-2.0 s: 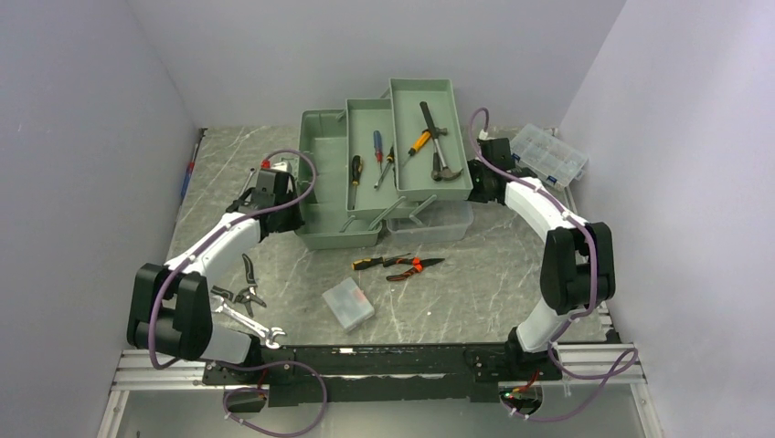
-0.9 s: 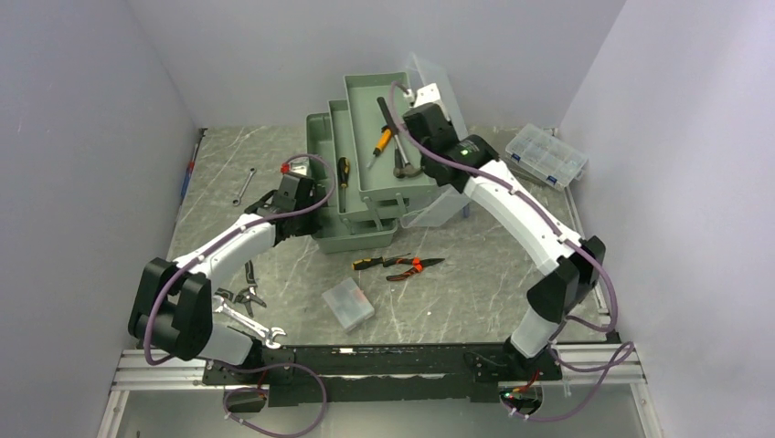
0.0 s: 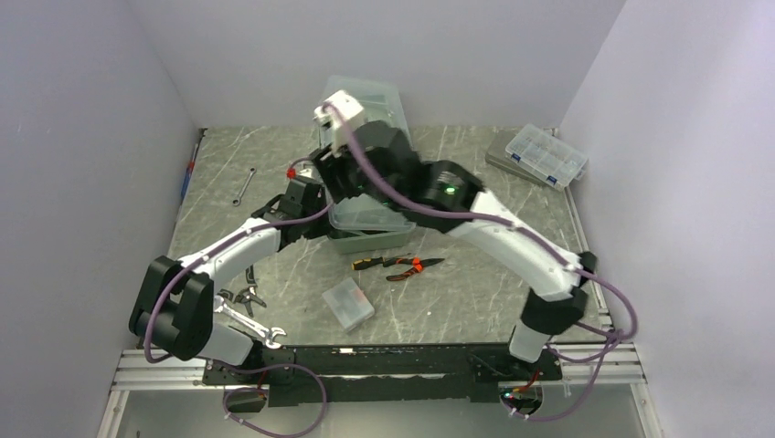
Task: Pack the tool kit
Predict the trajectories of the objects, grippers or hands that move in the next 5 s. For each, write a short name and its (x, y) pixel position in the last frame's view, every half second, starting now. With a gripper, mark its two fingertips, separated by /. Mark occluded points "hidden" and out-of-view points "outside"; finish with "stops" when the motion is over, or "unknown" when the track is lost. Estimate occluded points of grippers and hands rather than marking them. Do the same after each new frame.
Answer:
robot's left gripper: (333, 228)/(333, 228) (309, 227)/(325, 222) (276, 215)/(300, 198) (286, 198)/(286, 198) (291, 196)/(291, 196) (304, 190)/(304, 190) (322, 183)/(322, 183) (319, 179)/(319, 179) (317, 175)/(317, 175) (310, 186)/(314, 181) (310, 194)/(316, 182)
robot's right gripper: (324, 173)/(348, 155) (392, 145)/(418, 139) (379, 154)/(408, 150) (387, 151)/(413, 151) (381, 159)/(408, 160) (379, 166)/(405, 168) stops

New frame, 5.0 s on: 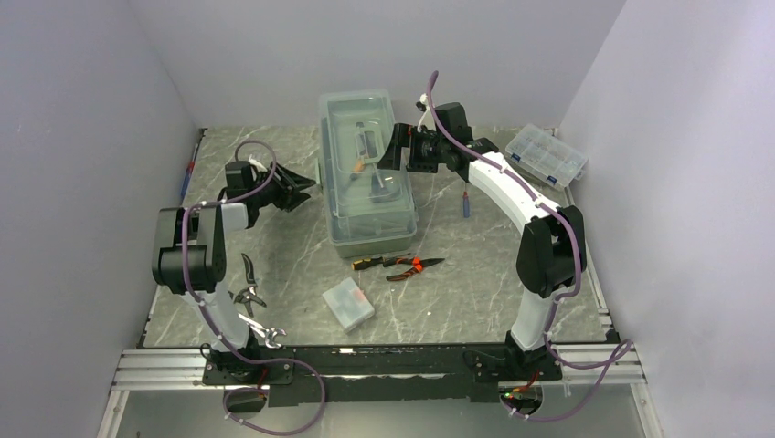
robot's left gripper: (310, 194)/(315, 182) (311, 185)/(313, 167) (311, 185)/(312, 181) (307, 172)/(308, 172) (314, 168)/(320, 165) (320, 167)/(325, 162) (295, 178)/(302, 167) (304, 194)/(304, 194) (329, 190)/(329, 190) (328, 167)/(328, 167) (328, 171)/(328, 171)

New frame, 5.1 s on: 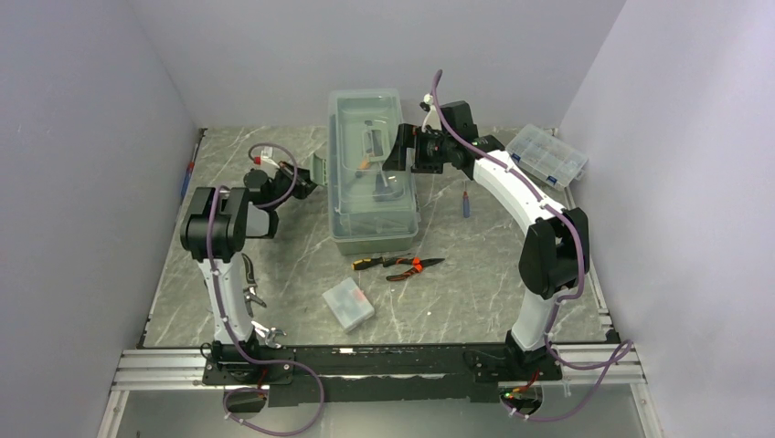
robot's left gripper: (328, 172)/(328, 172) (333, 164)/(333, 164) (334, 153)/(334, 153) (335, 164)/(335, 164) (347, 165)/(347, 165) (333, 174)/(334, 174) (295, 176)/(315, 171) (265, 207)/(298, 201) (244, 215)/(279, 211) (231, 204)/(266, 203) (234, 217)/(268, 217)
robot's right gripper: (383, 168)/(409, 170) (387, 166)/(413, 169) (388, 166)/(415, 169) (389, 166)/(416, 169) (391, 165)/(418, 169) (395, 162)/(423, 165) (433, 143)/(465, 144) (466, 189)/(501, 186) (499, 208)/(535, 213) (496, 216)/(529, 222) (498, 209)/(531, 216)

